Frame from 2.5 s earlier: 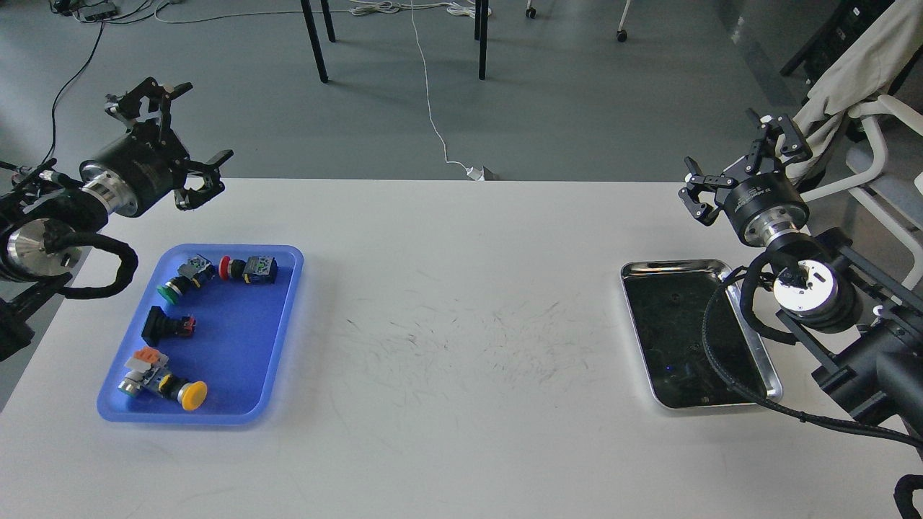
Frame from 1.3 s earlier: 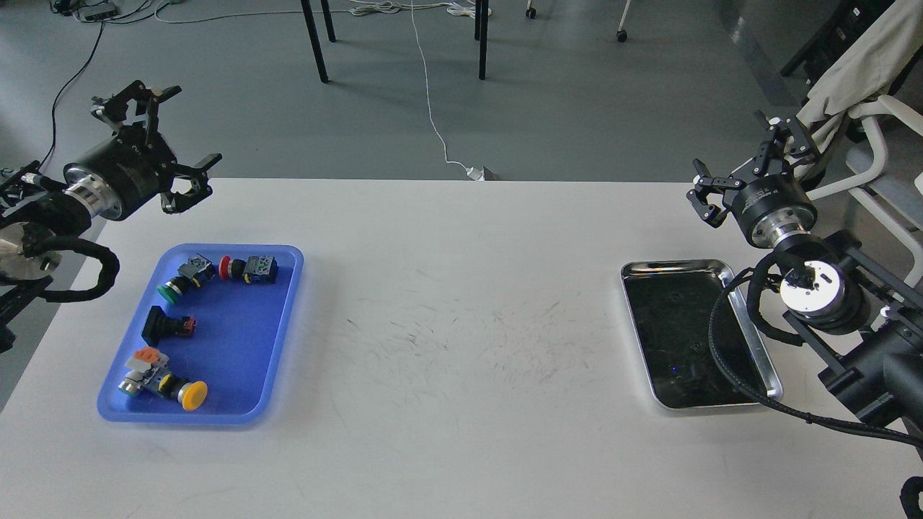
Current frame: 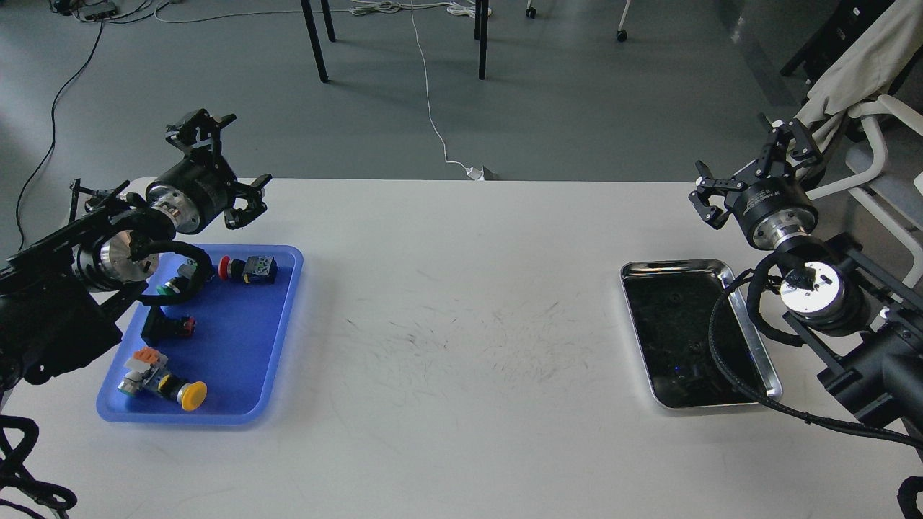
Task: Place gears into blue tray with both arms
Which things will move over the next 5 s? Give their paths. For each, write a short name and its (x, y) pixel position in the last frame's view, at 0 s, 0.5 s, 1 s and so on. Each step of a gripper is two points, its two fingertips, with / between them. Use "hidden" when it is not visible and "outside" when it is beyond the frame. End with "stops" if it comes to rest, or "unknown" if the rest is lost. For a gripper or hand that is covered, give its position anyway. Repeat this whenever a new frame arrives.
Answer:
robot's left gripper: (227, 122)/(262, 175) (252, 120)/(285, 173) (253, 122)/(287, 174) (254, 120)/(287, 172) (247, 113)/(282, 166) (244, 111)/(280, 164) (237, 108)/(273, 161) (216, 99)/(256, 153) (215, 97)/(255, 151) (211, 95)/(252, 149) (200, 92)/(242, 146)
robot's right gripper: (761, 116)/(703, 159) (766, 117)/(709, 160) (765, 133)/(713, 178) (775, 134)/(765, 193) (726, 154)/(763, 186) (680, 243)/(726, 243) (675, 293)/(717, 267) (682, 311)/(717, 283) (674, 314)/(705, 288) (679, 309)/(708, 287) (648, 310)/(675, 287)

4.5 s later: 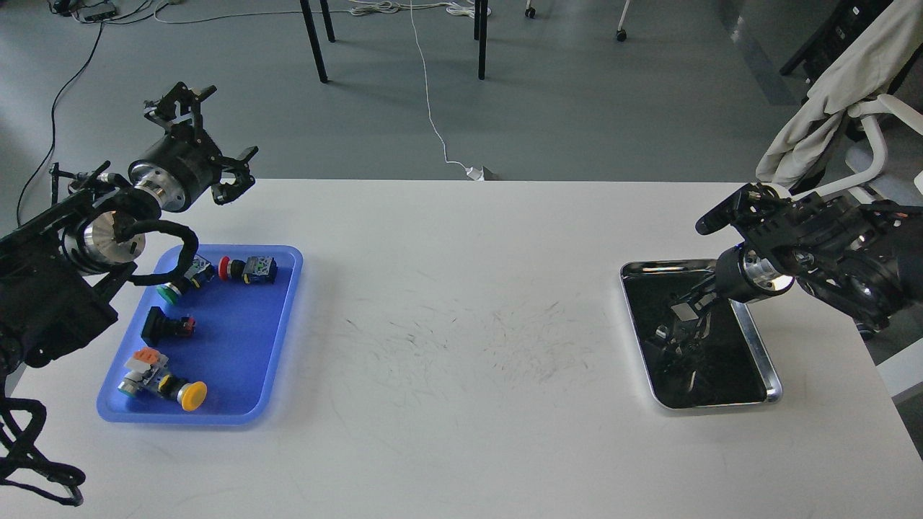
small black gear: (674, 300) (674, 300) (674, 300) (674, 300) (669, 296) (635, 269) (545, 232) (417, 238) (419, 260) (422, 285) (414, 313)
robot's left gripper: (208, 94)/(249, 148) (200, 92)/(242, 146) (200, 92)/(241, 146) (199, 93)/(240, 147) (195, 91)/(237, 145) (193, 91)/(235, 145) (159, 79)/(204, 135) (123, 67)/(172, 126) (87, 54)/(141, 115) (53, 40)/(110, 105) (34, 34)/(94, 101)
robot's right gripper: (676, 309)/(704, 286) (648, 311)/(674, 287) (658, 314)/(680, 295) (671, 306)/(687, 293) (679, 304)/(680, 304) (652, 270)/(653, 270) (546, 229)/(546, 229) (416, 241)/(416, 241) (423, 263)/(423, 262) (429, 288)/(429, 287) (420, 319)/(420, 318)

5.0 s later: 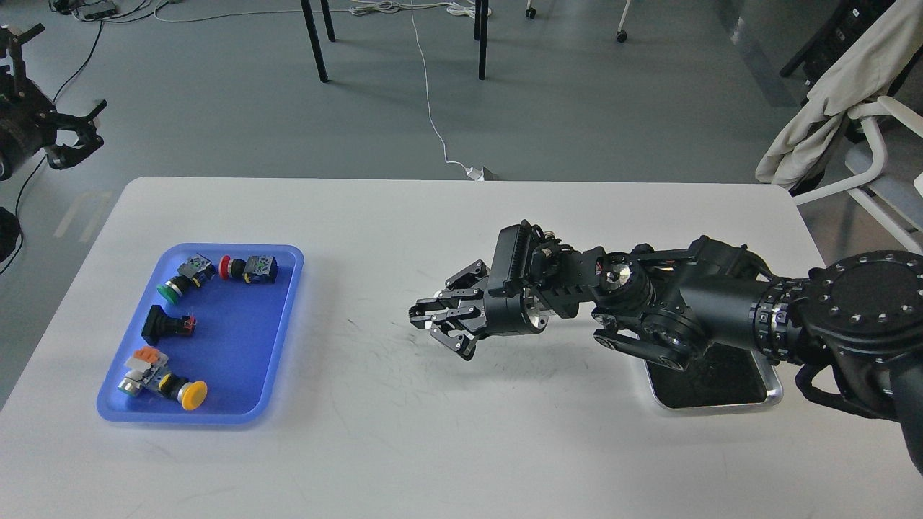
small black gear: (414, 314) (422, 333) (425, 345) (416, 350) (410, 353) stops
robot's left gripper: (34, 34)/(94, 101) (20, 31)/(81, 99) (18, 28)/(80, 97) (12, 27)/(75, 95) (50, 72)/(96, 140) (129, 115)/(139, 182) (212, 123)/(208, 189) (257, 161)/(236, 210) (325, 246)/(293, 267) (357, 270)/(320, 261) (381, 307)/(345, 287)
robot's right gripper: (420, 319)/(420, 319) (430, 346)/(430, 345) (432, 356)/(437, 336) (421, 335)/(438, 296) (387, 175)/(427, 152) (477, 35)/(518, 42) outside/(686, 3) outside/(792, 24) outside/(844, 52) outside/(848, 55) (865, 17)/(851, 76)

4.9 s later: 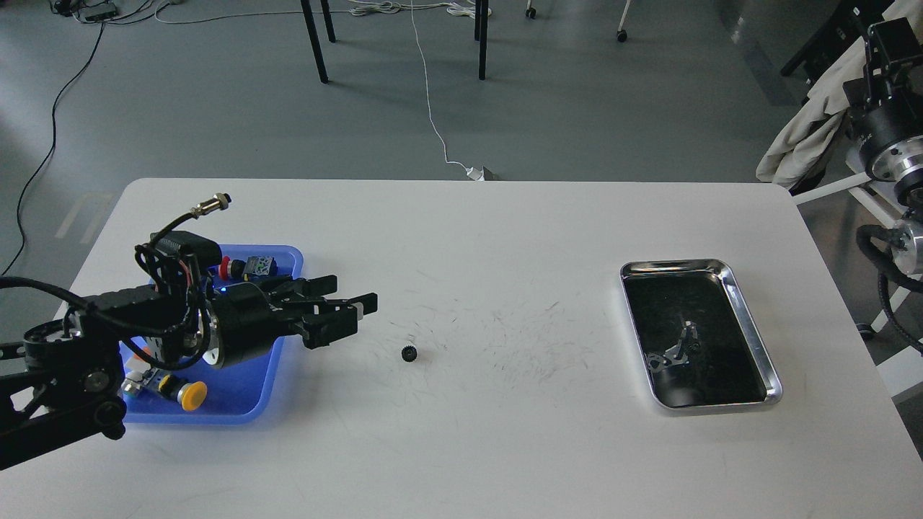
robot's left gripper: (369, 296)/(333, 282) (395, 342)/(366, 304) (411, 357)/(388, 318) (425, 368)/(402, 331) (434, 357)/(412, 323) (422, 377)/(404, 348) (417, 363)/(398, 335) (426, 366)/(414, 348) (424, 366)/(416, 355) (420, 372)/(417, 368) (399, 361)/(396, 357)
robot's right gripper: (865, 17)/(851, 76) (878, 23)/(862, 82) (884, 98)/(851, 156) (863, 109)/(823, 165) (854, 113)/(819, 170) (851, 107)/(816, 164) (852, 106)/(817, 163) (853, 108)/(818, 165) stops

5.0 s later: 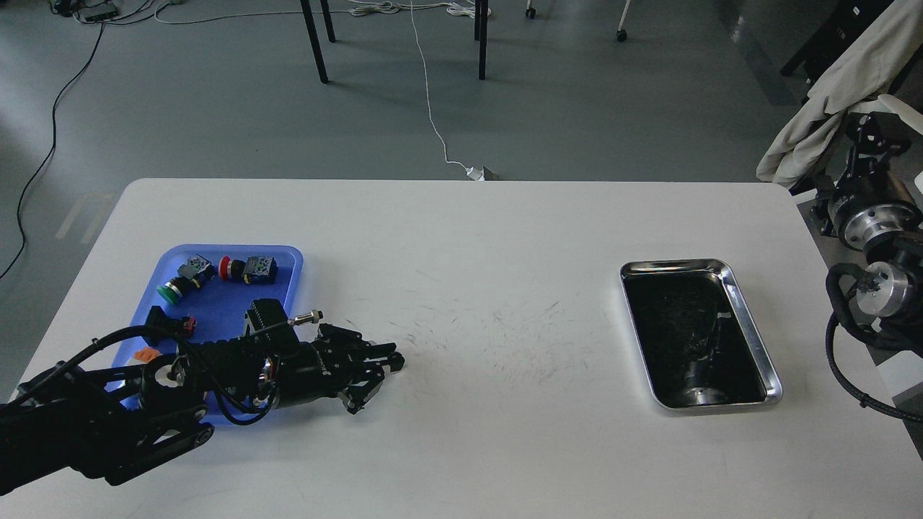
small black gear: (397, 358) (359, 315) (313, 244) (277, 281) (250, 297) (235, 302) (236, 308) stops
robot's left gripper: (401, 362)/(398, 358) (374, 330)/(371, 325) (317, 245)/(313, 241) (278, 281)/(274, 277) (249, 296)/(245, 292) (234, 302)/(230, 298) (241, 307)/(227, 294) (238, 277)/(207, 260) (182, 144)/(148, 156) (127, 50)/(131, 99) (141, 40)/(165, 99)
robot's right gripper: (856, 114)/(821, 170) (850, 113)/(817, 169) (846, 113)/(814, 170) (848, 113)/(815, 169) (850, 114)/(818, 170) (848, 115)/(815, 171) (847, 115)/(815, 171) (846, 112)/(813, 169) (820, 111)/(791, 168) (786, 134)/(770, 191) (757, 195)/(783, 235)

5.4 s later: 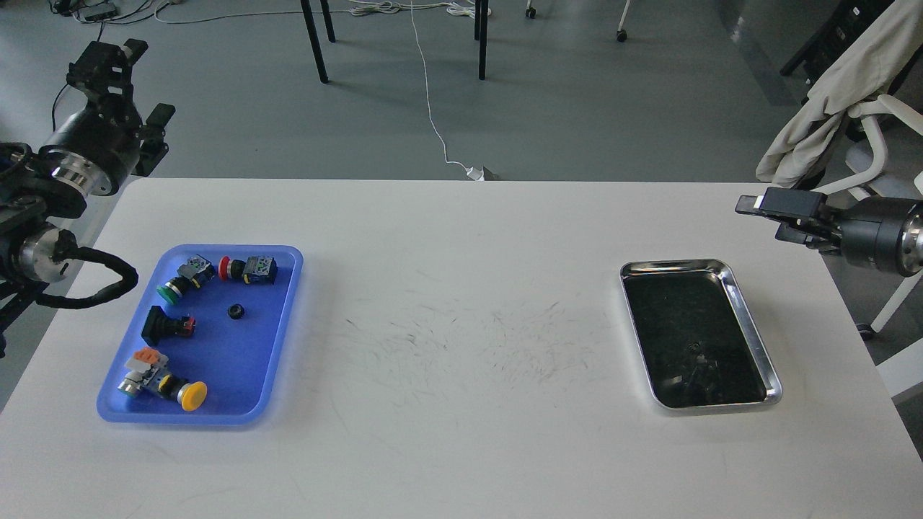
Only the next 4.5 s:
robot's left gripper: (132, 46)/(162, 105) (124, 46)/(155, 105) (114, 45)/(147, 104) (86, 49)/(120, 109) (82, 54)/(116, 114) (83, 61)/(117, 120) (84, 65)/(117, 124) (84, 68)/(117, 126) (83, 68)/(115, 126) (76, 67)/(109, 125)
robot's right gripper: (740, 204)/(776, 230) (703, 262)/(746, 259) (704, 327)/(741, 296) (702, 351)/(734, 321) (686, 361)/(715, 334) (682, 359)/(704, 338) (689, 364)/(711, 343) (696, 354)/(711, 341) (685, 358)/(693, 350) (685, 358)/(694, 349)

